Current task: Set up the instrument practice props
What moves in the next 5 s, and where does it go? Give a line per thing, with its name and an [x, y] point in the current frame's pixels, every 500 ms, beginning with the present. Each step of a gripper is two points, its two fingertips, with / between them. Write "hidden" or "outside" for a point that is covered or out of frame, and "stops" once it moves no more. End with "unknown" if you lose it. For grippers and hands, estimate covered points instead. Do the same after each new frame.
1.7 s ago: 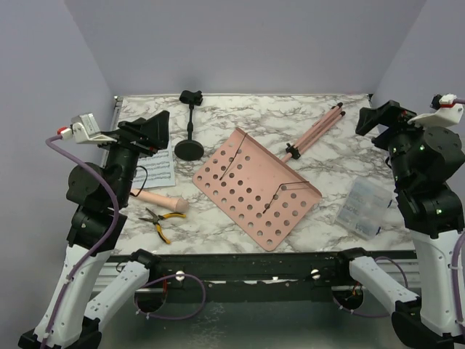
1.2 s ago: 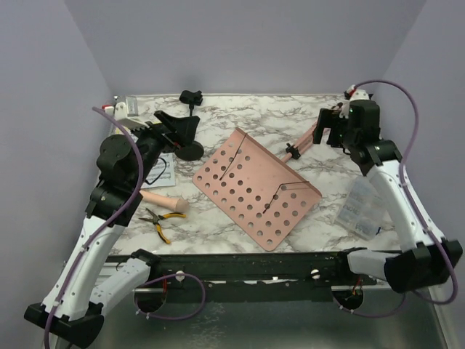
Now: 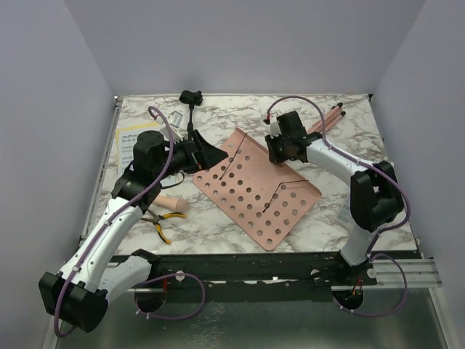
pink perforated music stand: [264, 180] [262, 161] [260, 137] [257, 96] [249, 92] [248, 90] [251, 88] [251, 92] [241, 91] [238, 93] [234, 95]
robot's left gripper: [211, 158]/[228, 154] [197, 150]/[214, 146] [156, 145]/[174, 141] [161, 161]/[179, 158] [224, 152]/[238, 157] [271, 119]/[284, 131] [280, 109]/[287, 114] [284, 114]/[288, 117] [274, 125]/[277, 127] [265, 136]/[267, 139] [259, 140]/[260, 142]
robot's right gripper: [272, 159]/[275, 158] [278, 151]/[279, 151] [285, 127]/[285, 127] [286, 96]/[286, 96] [275, 95]/[275, 96] [275, 98]/[275, 98] [281, 98]/[281, 98] [290, 93]/[295, 101] [327, 118]/[352, 120] [290, 138]/[309, 138] [324, 95]/[335, 101]

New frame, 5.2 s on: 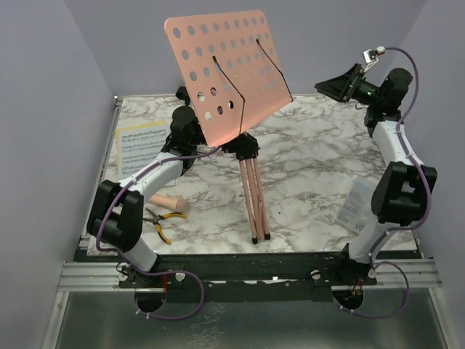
pink perforated music stand: [232, 95] [238, 89] [253, 79] [263, 79] [270, 83] [267, 84] [267, 84] [271, 82] [272, 81] [277, 77] [273, 70]
robot's left gripper: [257, 140]/[258, 143] [259, 137]/[260, 140] [261, 131]/[260, 134] [259, 130]/[258, 133] [257, 133]/[255, 136] [242, 115]/[240, 123] [214, 131]/[222, 136] [212, 152]/[223, 157] [220, 155]/[229, 158] [225, 147]/[240, 152] [232, 131]/[248, 139]
robot's right gripper: [314, 86]/[316, 90] [280, 85]/[275, 87] [298, 92]/[293, 93] [310, 94]/[304, 93] [318, 98]/[316, 98] [318, 99]/[317, 99] [318, 97]/[318, 97] [320, 96]/[320, 96] [320, 96]/[320, 96] [322, 92]/[322, 92] [315, 84]/[315, 84]

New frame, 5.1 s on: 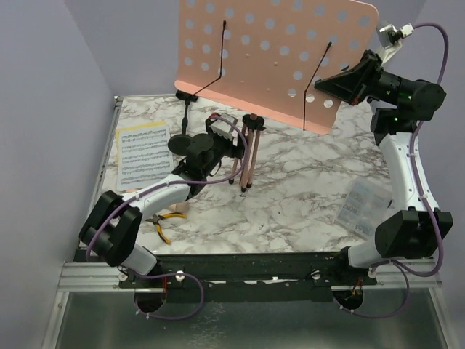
pink perforated music stand: [271, 69] [252, 76] [251, 71] [252, 73] [262, 76] [277, 79] [278, 79] [278, 78] [278, 76] [276, 76] [270, 77]
robot's left gripper: [231, 127]/[250, 137] [251, 127]/[253, 129] [248, 130]/[250, 132] [248, 132]/[251, 133] [253, 135]/[256, 136] stops
robot's right gripper: [314, 84]/[314, 84] [304, 93]/[304, 93] [302, 83]/[303, 81] [304, 77]/[312, 71] [320, 85]/[340, 78] [323, 110]/[346, 103] [393, 111]/[425, 121] [329, 139]/[355, 144] [263, 165]/[279, 151] [263, 148]/[273, 142] [262, 141]/[268, 138]

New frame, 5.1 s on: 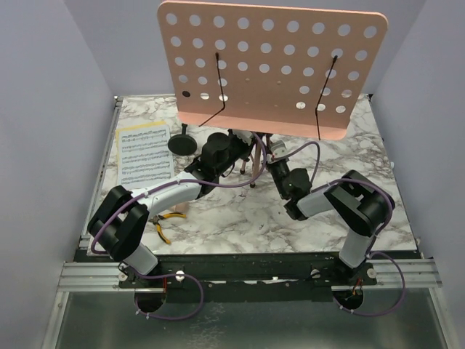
pink perforated music stand: [269, 78] [271, 85] [277, 83] [280, 75] [283, 67] [283, 67] [283, 65] [280, 57] [286, 55] [287, 63] [278, 71]
robot's left gripper: [256, 135]/[258, 137] [259, 137]/[262, 139] [254, 136]/[256, 138] [254, 135]/[257, 137] [258, 136]/[260, 138] [257, 136]/[260, 138] [257, 136]/[260, 138] [257, 136]/[260, 138] [258, 136]/[260, 138] [261, 132]/[264, 134] [251, 143]/[253, 146]
robot's right gripper: [264, 139]/[266, 138] [274, 143]/[276, 142] [274, 140]/[277, 138] [275, 140]/[277, 138] [276, 145]/[280, 142] [284, 159]/[302, 157] [269, 169]/[281, 166] [256, 163]/[260, 161] [266, 168]/[268, 167] [264, 169]/[266, 168] [251, 182]/[253, 181]

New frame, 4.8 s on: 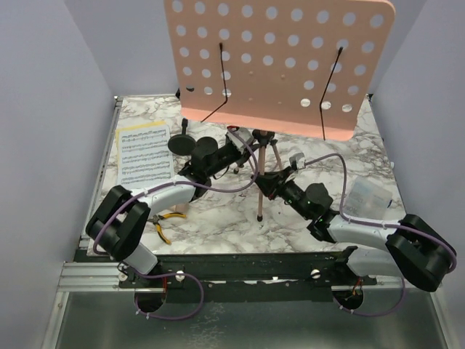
pink perforated music stand: [275, 73] [283, 69] [185, 33] [276, 62] [233, 75] [232, 78] [220, 83] [231, 85] [253, 83] stops
robot's left gripper: [254, 139]/[256, 141] [255, 141]/[257, 144] [197, 107]/[201, 108] [232, 123]/[236, 125] [231, 129]/[234, 131] [234, 132]/[238, 134] [236, 132]/[239, 134] [241, 133]/[245, 135] [247, 137]/[250, 139] stops
robot's right gripper: [253, 178]/[255, 177] [257, 181]/[260, 180] [266, 213]/[266, 213] [259, 188]/[265, 186] [255, 150]/[274, 145] [251, 134]/[267, 121] [240, 124]/[254, 107] [248, 121]/[262, 110] [255, 140]/[269, 128] [264, 134]/[272, 127] [260, 117]/[268, 113]

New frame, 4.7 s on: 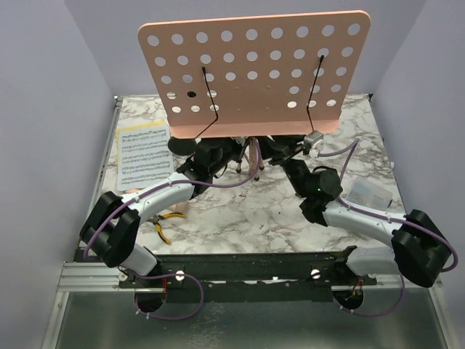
pink perforated music stand: [254, 81] [254, 88] [255, 95] [259, 105] [263, 104] [268, 100] [267, 88] [260, 74] [278, 67] [295, 76] [305, 71]
robot's left gripper: [248, 138]/[251, 140] [245, 142]/[248, 144] [251, 151]/[253, 154] [254, 154]/[256, 157] [256, 154]/[258, 157] [254, 153]/[256, 156] [254, 150]/[256, 153] [256, 142]/[258, 145] [258, 149]/[260, 152] [247, 141]/[258, 158] [244, 144]/[261, 148]
robot's right gripper: [256, 130]/[265, 124] [256, 119]/[267, 114] [255, 126]/[268, 117] [259, 134]/[272, 124] [259, 146]/[274, 133] [253, 136]/[267, 127] [254, 119]/[259, 116] [257, 99]/[262, 96] [272, 90]/[278, 87] [283, 100]/[289, 98] [287, 99]/[293, 98]

